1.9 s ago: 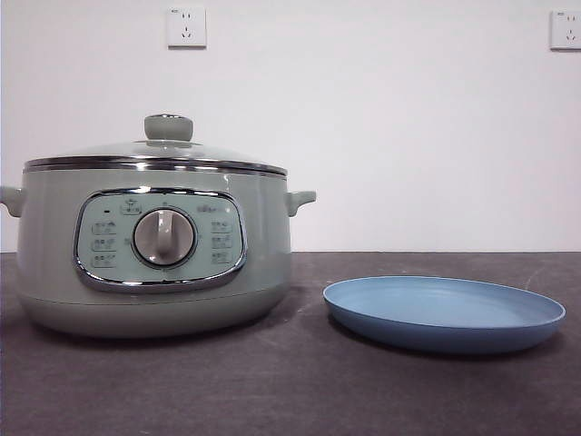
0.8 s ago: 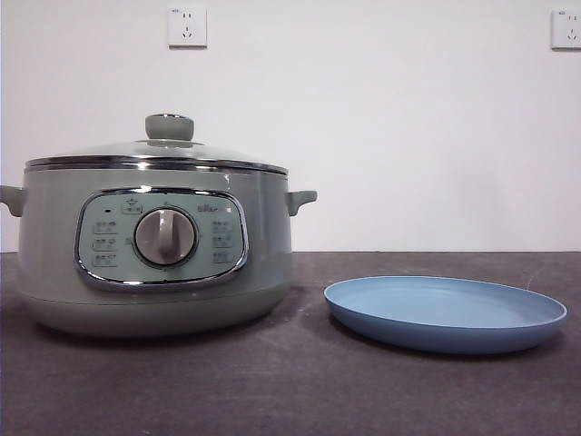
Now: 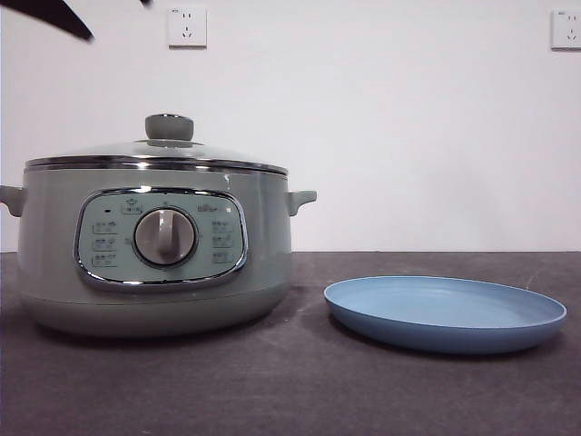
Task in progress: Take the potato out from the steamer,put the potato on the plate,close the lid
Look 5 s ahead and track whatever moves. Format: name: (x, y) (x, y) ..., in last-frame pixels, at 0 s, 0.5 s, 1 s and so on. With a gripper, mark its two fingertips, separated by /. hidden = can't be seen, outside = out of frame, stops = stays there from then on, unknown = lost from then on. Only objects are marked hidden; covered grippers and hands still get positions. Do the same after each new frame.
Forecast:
glass lid with knob: (158, 154) (158, 154) (158, 154) (158, 154) (168, 88) hidden hidden hidden hidden hidden hidden
left gripper: (92, 39)/(148, 5) (148, 121)/(206, 102) (148, 129)/(195, 122) (150, 131)/(191, 129) (156, 61)/(194, 60) outside outside outside outside outside outside
right gripper: outside outside outside outside outside outside outside (130, 86)/(206, 115) (139, 234)/(188, 240) outside outside

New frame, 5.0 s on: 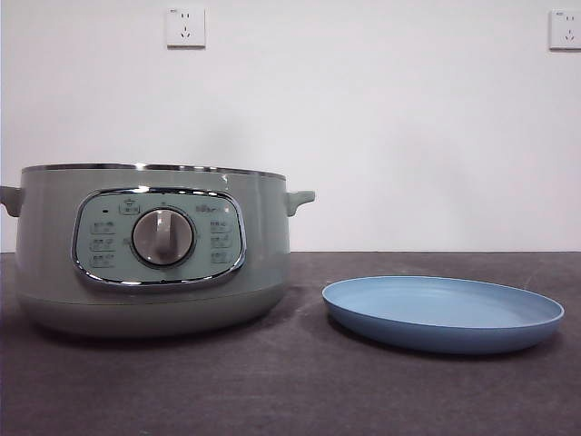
glass lid with knob: hidden hidden hidden hidden hidden (154, 16) (161, 99) (173, 154) (164, 153) (146, 152) (144, 152)
brown potato: hidden (422, 127) (453, 275) (448, 292) stops
pale green electric steamer: (156, 249) (156, 249) (156, 249) (156, 249) (156, 249) (156, 249) (157, 249) (160, 248) (151, 249) (143, 251) (143, 252)
left gripper: outside outside outside outside outside outside (152, 63)/(191, 66) (161, 127)/(200, 127) (152, 126)/(191, 126) (135, 125)/(177, 127) (114, 124)/(174, 119)
right gripper: outside (401, 122)/(454, 109) (432, 272)/(481, 259) (427, 287)/(486, 277) (432, 246)/(523, 245) (453, 74)/(546, 97) outside outside outside outside outside

